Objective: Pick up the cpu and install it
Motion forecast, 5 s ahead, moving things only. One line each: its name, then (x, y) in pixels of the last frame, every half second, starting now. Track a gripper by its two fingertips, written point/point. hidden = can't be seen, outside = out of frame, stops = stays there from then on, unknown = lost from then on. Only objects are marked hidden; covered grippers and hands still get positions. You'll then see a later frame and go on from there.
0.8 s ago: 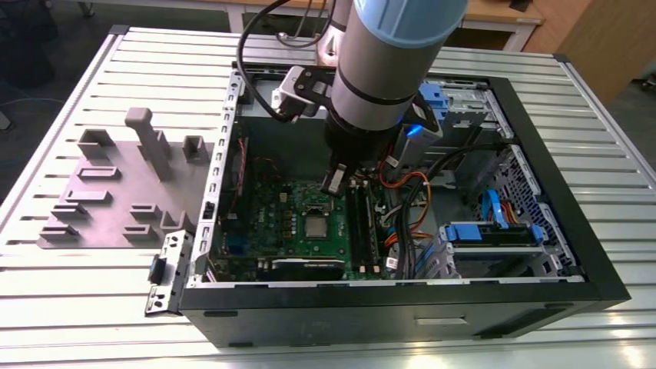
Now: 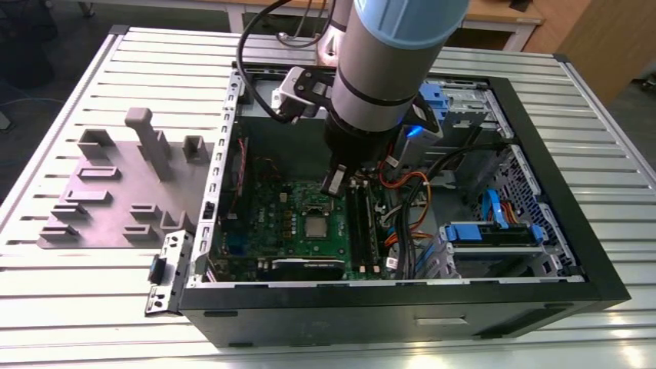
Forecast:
gripper: (340, 187)/(340, 188) (340, 189)/(340, 189) (340, 189)/(340, 190) (340, 190)/(340, 190) (340, 190)/(340, 190) (340, 190)/(340, 190) (341, 198)/(341, 199) stops

